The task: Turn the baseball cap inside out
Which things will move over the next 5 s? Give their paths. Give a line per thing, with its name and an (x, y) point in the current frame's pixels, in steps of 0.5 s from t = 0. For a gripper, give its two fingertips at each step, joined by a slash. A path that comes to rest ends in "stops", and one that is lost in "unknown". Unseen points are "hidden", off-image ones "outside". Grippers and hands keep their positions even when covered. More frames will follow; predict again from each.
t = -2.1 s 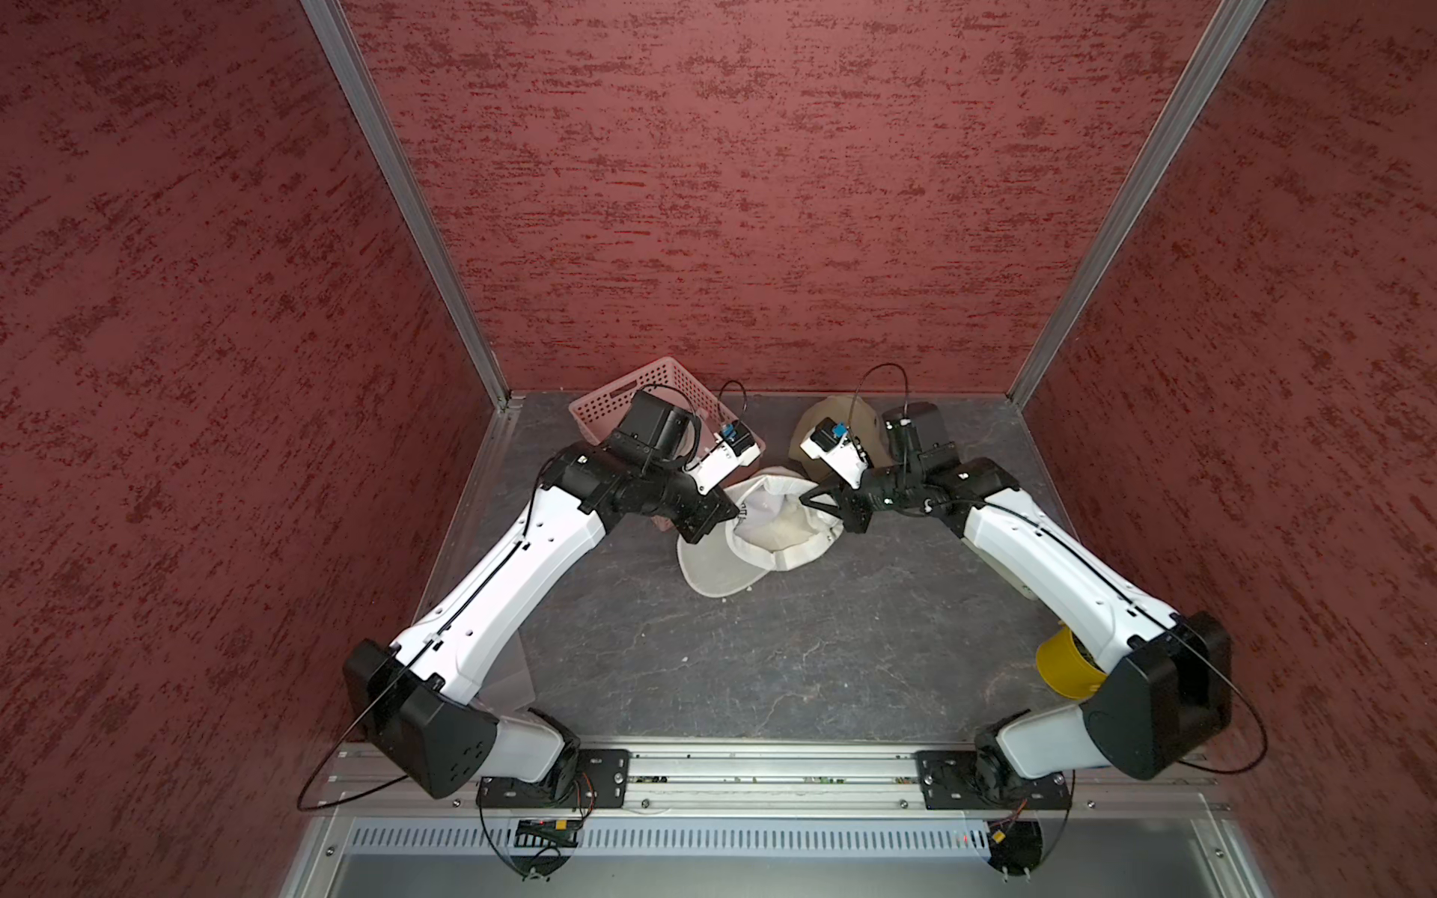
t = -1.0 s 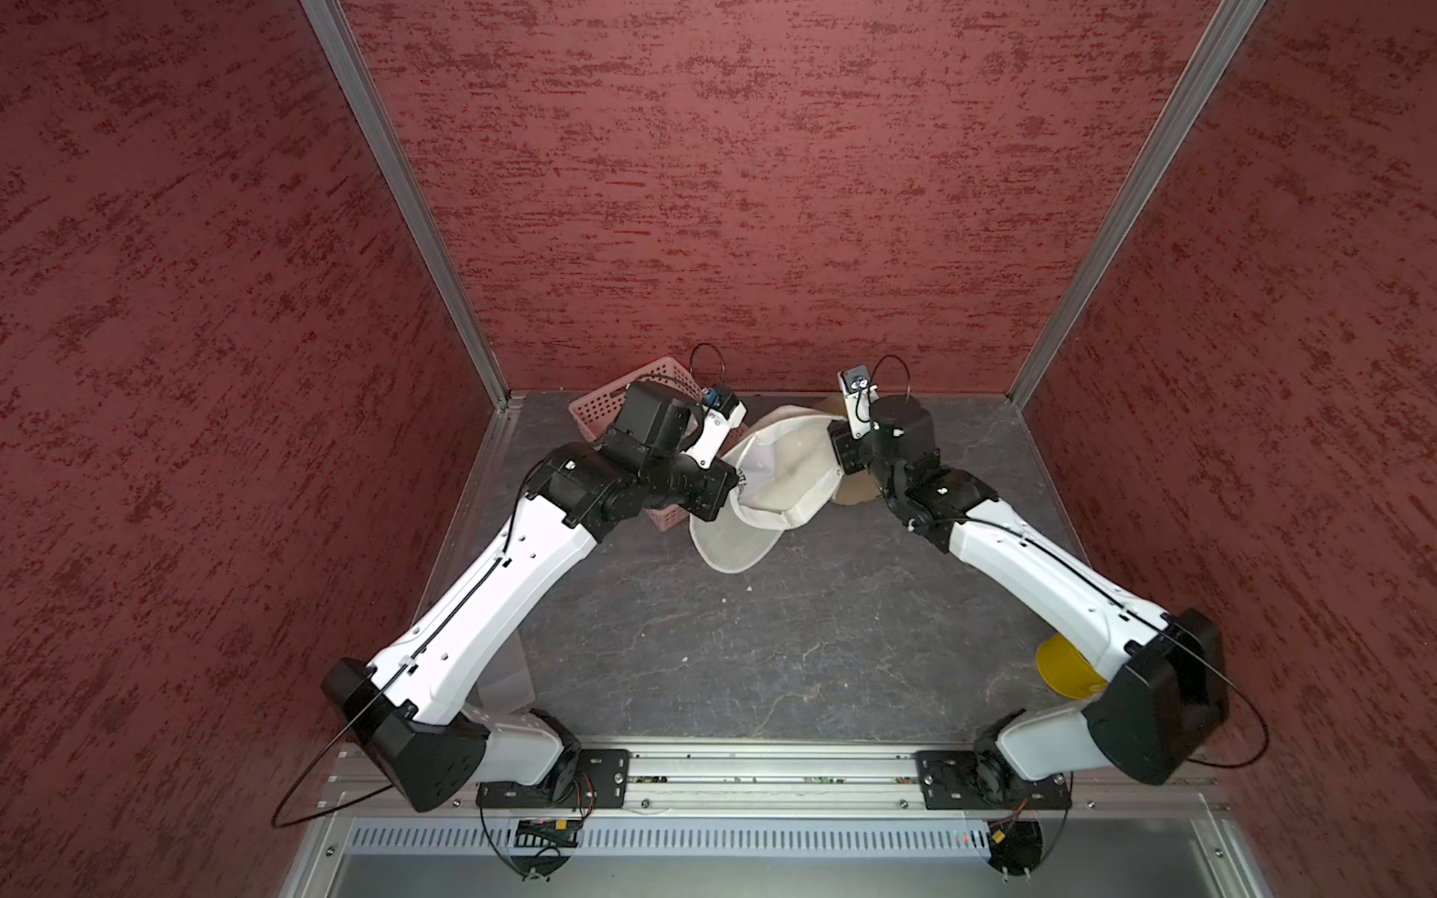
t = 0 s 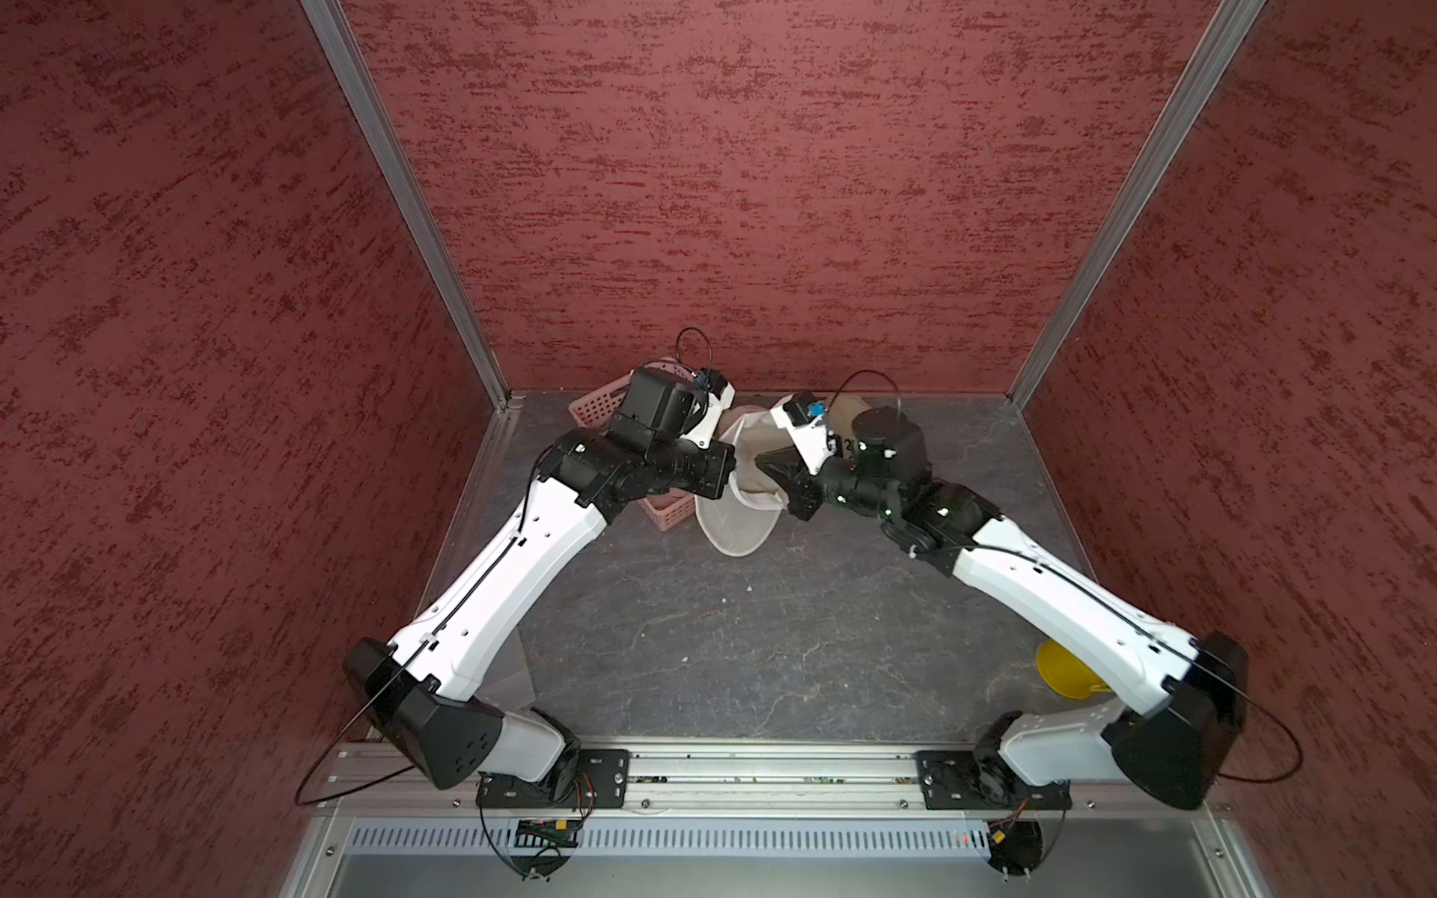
white baseball cap: (746, 483) (769, 485) (777, 488) (761, 489) (754, 500) (765, 513) stops
robot's left gripper: (731, 463)/(733, 464) (762, 496)/(764, 496) (734, 475)/(736, 476) (736, 472)/(738, 472) (756, 485)/(758, 485) (751, 491)/(753, 491) (752, 498)/(754, 498) (753, 494)/(755, 493) (740, 494)/(741, 493) (724, 489)/(725, 489) (740, 503)/(742, 503)
robot's right gripper: (758, 461)/(760, 460) (771, 385)/(772, 385) (796, 397)/(810, 396) (777, 455)/(781, 452) (750, 494)/(752, 493) (735, 512)/(737, 506) (765, 480)/(768, 472) (722, 517)/(723, 510) (738, 535)/(738, 533) (755, 533)/(755, 531) (747, 464)/(756, 448)

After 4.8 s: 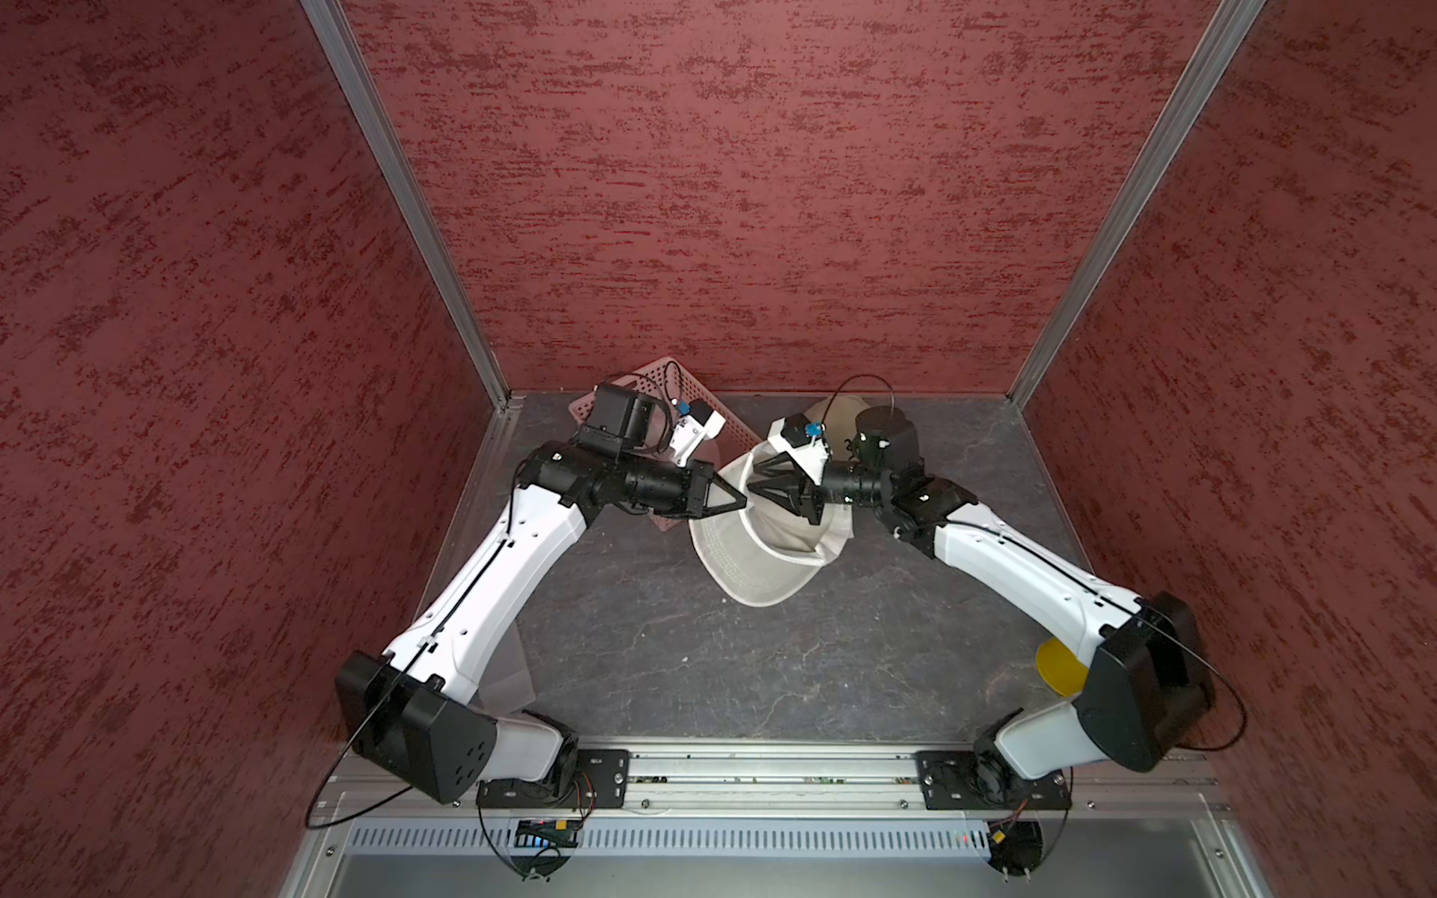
robot's left gripper: (741, 502)/(743, 502) (731, 496)/(733, 497) (737, 507)/(739, 509) (734, 510)/(735, 512) (730, 523)/(732, 525) (733, 516)/(735, 517) (745, 530)/(746, 532) (747, 533)/(749, 535) (738, 500)/(740, 502) (742, 504)/(744, 506) (752, 506)/(753, 508)
robot's right gripper: (748, 487)/(754, 471) (772, 460)/(784, 449) (786, 525)/(793, 521) (768, 543)/(775, 539) (783, 522)/(805, 510) (828, 520)/(858, 503) (825, 534)/(858, 517) (834, 496)/(839, 494) (828, 476)/(849, 471) (816, 484)/(850, 468) (782, 497)/(811, 471)

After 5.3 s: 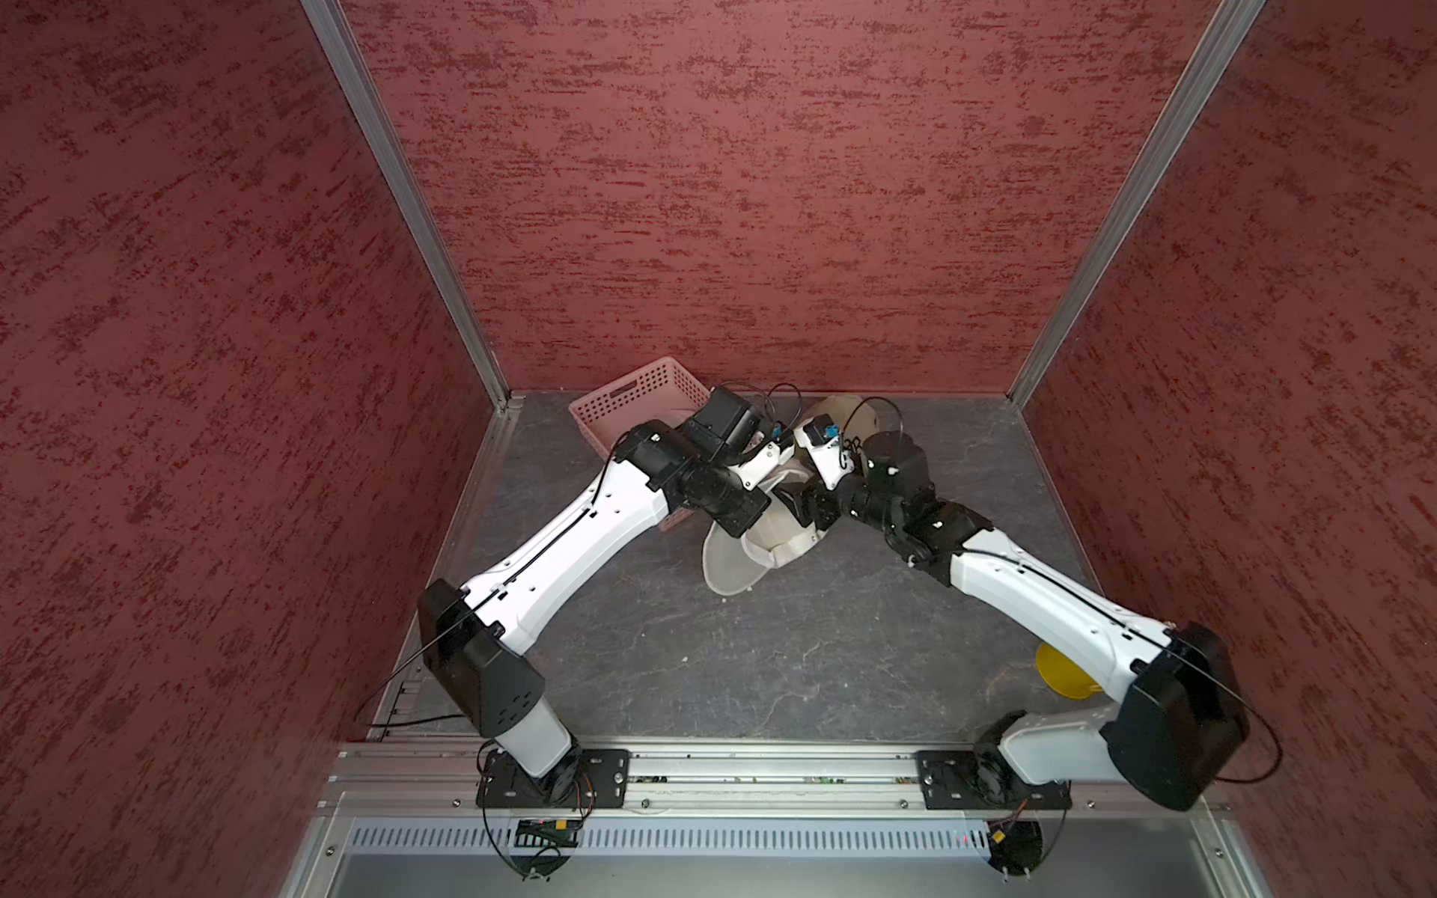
white baseball cap: (763, 525) (767, 545) (762, 522) (749, 502) (746, 484) (751, 469) (747, 468) (744, 469) (769, 466) (817, 428) (814, 419)
robot's left gripper: (752, 510)/(754, 512) (752, 532)/(753, 534) (746, 517)/(748, 518) (729, 490)/(731, 490) (721, 475)/(723, 475) (722, 457)/(724, 457) (726, 454)/(729, 452) (729, 456)/(746, 447) (703, 423)/(745, 399) (652, 418)/(704, 405) (639, 438)/(693, 429)
robot's right gripper: (772, 487)/(801, 462) (782, 465)/(806, 453) (819, 451)/(848, 449) (784, 504)/(813, 483) (799, 552)/(822, 523) (719, 539)/(750, 501) (699, 496)/(736, 467) (731, 474)/(734, 472) (810, 440)/(813, 439) (870, 407)/(872, 408) (863, 395)/(865, 397)

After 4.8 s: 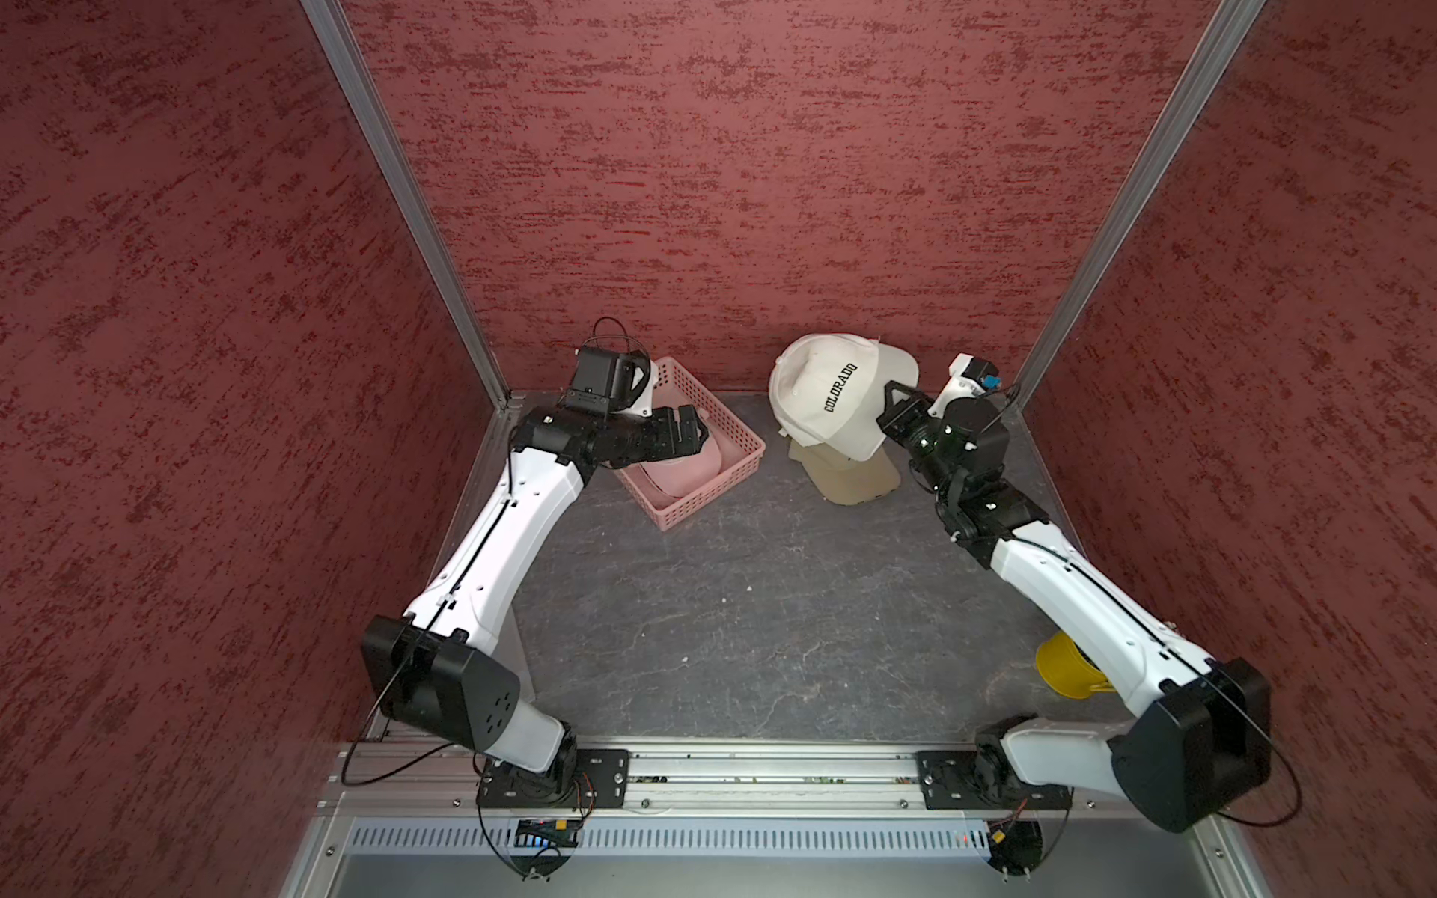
white baseball cap: (840, 393) (775, 458) (730, 523) (718, 546) (708, 567) (719, 566) stops
robot's left gripper: (652, 443)/(705, 433) (611, 430)/(666, 420) (611, 423)/(666, 413) (611, 423)/(666, 413) (607, 423)/(663, 415) (595, 405)/(658, 410) (577, 379)/(634, 381) (623, 434)/(656, 425) (626, 447)/(657, 432) (634, 463)/(662, 449) (654, 435)/(657, 434)
robot's right gripper: (890, 385)/(892, 386) (830, 424)/(832, 426) (779, 475)/(780, 476) (747, 510)/(748, 511) (746, 508)/(752, 519) (762, 505)/(783, 514) (783, 485)/(813, 485) (752, 475)/(782, 469) (752, 479)/(781, 474) (757, 496)/(786, 490) (760, 493)/(789, 488)

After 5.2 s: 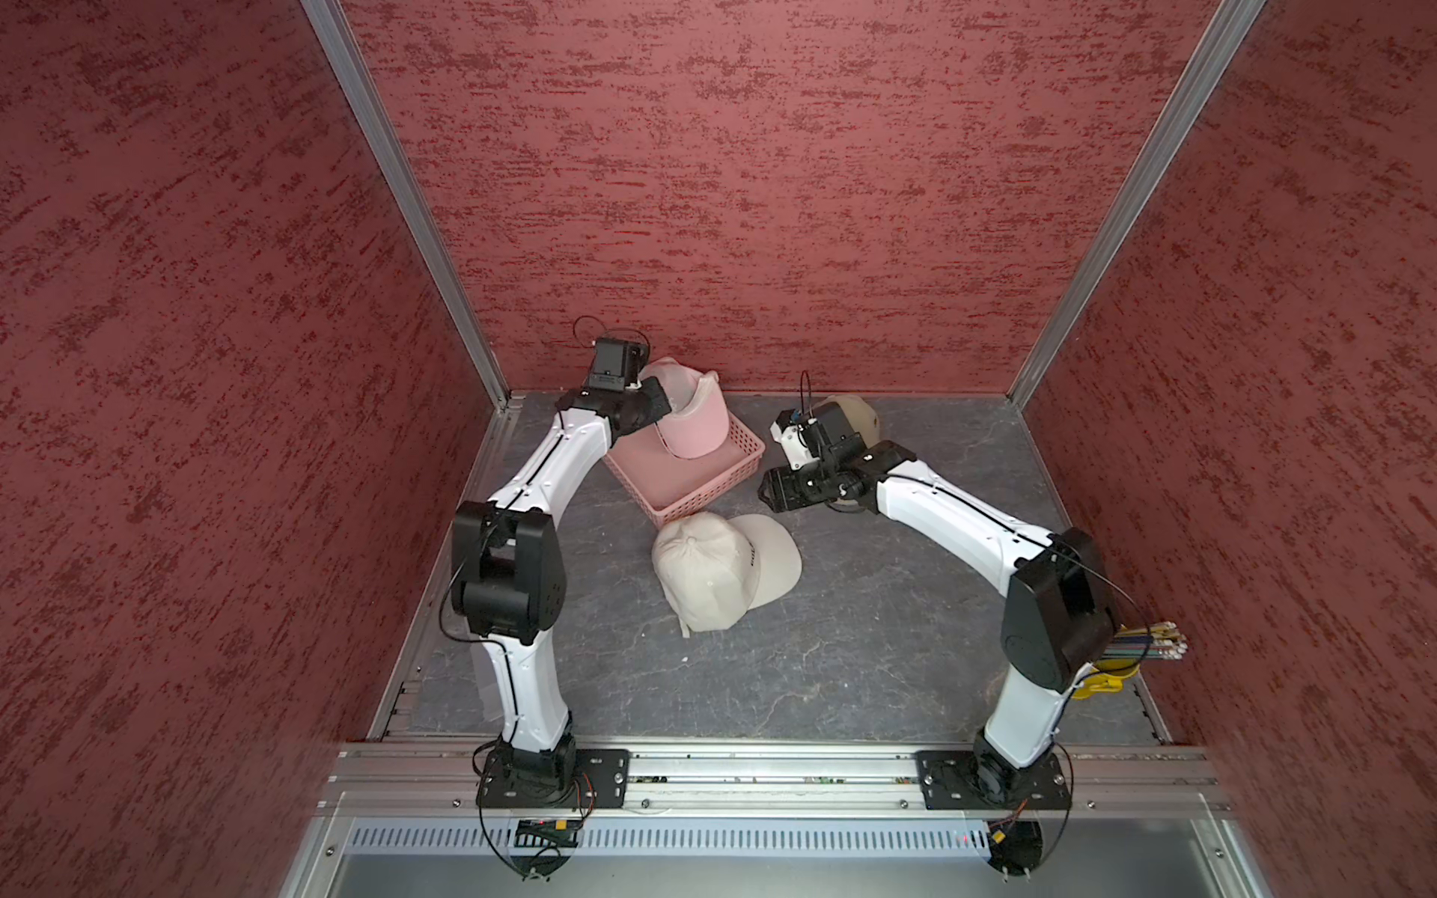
pink baseball cap: (685, 409) (707, 431) (725, 449) (732, 453) (730, 466) (718, 494) (714, 512) (713, 499) (712, 468) (710, 437) (706, 413)
robot's left gripper: (654, 405)/(657, 403) (665, 416)/(667, 414) (688, 446)/(690, 444) (681, 457)/(694, 447) (641, 403)/(671, 405) (690, 425)/(708, 456) (720, 469)/(729, 497) (733, 472)/(734, 475) (718, 421)/(720, 423) (729, 409)/(731, 410) (660, 393)/(663, 391)
robot's right gripper: (762, 493)/(791, 486) (768, 487)/(797, 460) (704, 520)/(723, 484) (723, 482)/(725, 478) (769, 439)/(772, 436) (761, 492)/(762, 488) (754, 489)/(754, 485) (756, 469)/(764, 439) (775, 478)/(790, 436) (724, 495)/(726, 477) (738, 446)/(741, 443)

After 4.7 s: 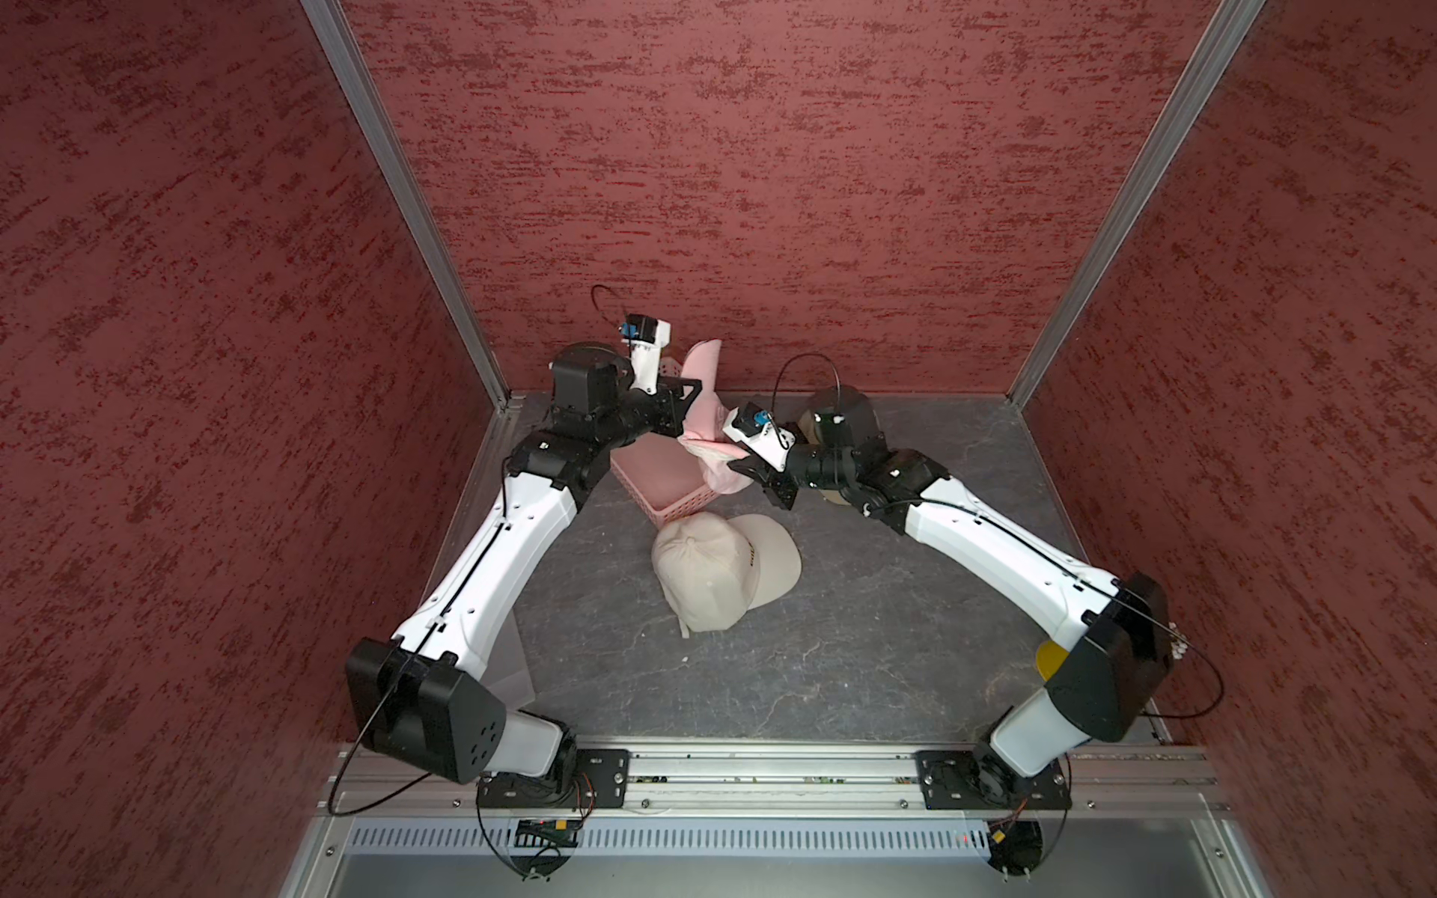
pink baseball cap: (710, 424) (704, 406) (699, 388) (701, 383) (716, 396) (739, 411) (741, 391) (759, 379) (740, 400) (721, 420) (738, 418)
robot's left gripper: (695, 384)/(698, 384) (636, 394)/(638, 391) (647, 365)/(648, 362) (663, 344)/(664, 343) (693, 342)/(694, 342) (727, 360)/(728, 360) (724, 343)/(725, 344) (746, 338)/(747, 338) (687, 349)/(689, 347) (708, 365)/(710, 364) (730, 363)/(731, 363)
robot's right gripper: (732, 463)/(733, 460) (727, 444)/(733, 441) (673, 490)/(708, 467) (782, 470)/(819, 449) (792, 450)/(813, 460) (768, 443)/(778, 457) (762, 453)/(764, 456) (749, 445)/(754, 449) (782, 460)/(808, 454) (773, 461)/(803, 449) (761, 455)/(790, 450)

